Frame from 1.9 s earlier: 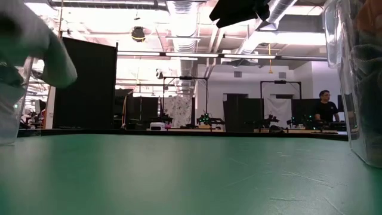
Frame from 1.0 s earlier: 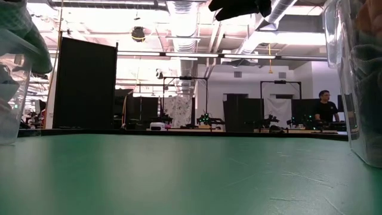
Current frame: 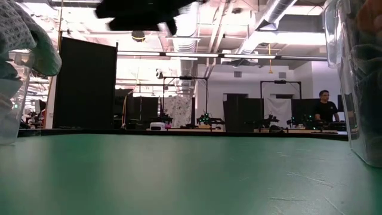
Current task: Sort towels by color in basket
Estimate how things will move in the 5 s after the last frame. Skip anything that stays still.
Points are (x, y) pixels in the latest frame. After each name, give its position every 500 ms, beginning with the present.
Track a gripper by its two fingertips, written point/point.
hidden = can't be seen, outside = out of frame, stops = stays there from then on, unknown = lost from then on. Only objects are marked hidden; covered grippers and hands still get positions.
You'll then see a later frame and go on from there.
pale waffle-weave towel: (26, 35) (27, 35) (28, 34) (29, 33) (29, 34) (29, 35) (29, 36) (22, 32) (15, 29) (8, 25) (7, 31)
robot's left gripper: outside outside outside outside outside (15, 3)/outside outside outside outside outside outside
robot's right gripper: (100, 13)/(113, 25) (16, 18)/(42, 34) outside outside outside outside outside outside (114, 6)/(117, 10) outside/(112, 2) outside/(111, 0)

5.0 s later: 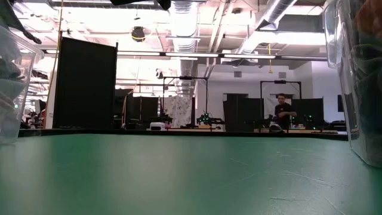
pale waffle-weave towel: (7, 31) (5, 46) (4, 52) (3, 53) (3, 54) (3, 53) (3, 57) stops
robot's right gripper: outside/(111, 0) outside outside outside outside outside outside outside outside outside outside

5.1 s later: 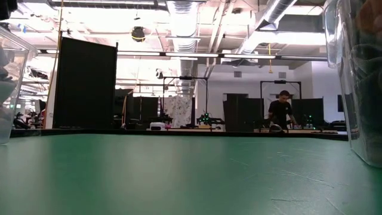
robot's left gripper: outside outside outside outside outside outside (78, 9)/(77, 8) (73, 35)/(72, 34) (96, 31)/(95, 31) (108, 43)/(108, 43) (111, 51)/(111, 50)
robot's right gripper: outside outside outside outside (244, 15)/(244, 16) (262, 21)/(261, 22) (285, 31)/(285, 32) (285, 30)/(284, 31) (274, 40)/(273, 41) (272, 41)/(272, 42) (270, 77)/(270, 78)

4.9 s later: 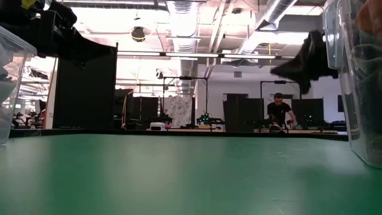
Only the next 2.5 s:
robot's left gripper: (111, 52)/(111, 51) (110, 59)/(110, 58) (96, 92)/(96, 92) (89, 102)/(88, 102) stops
robot's right gripper: (269, 66)/(269, 67) (286, 117)/(287, 118) (294, 127)/(294, 128) stops

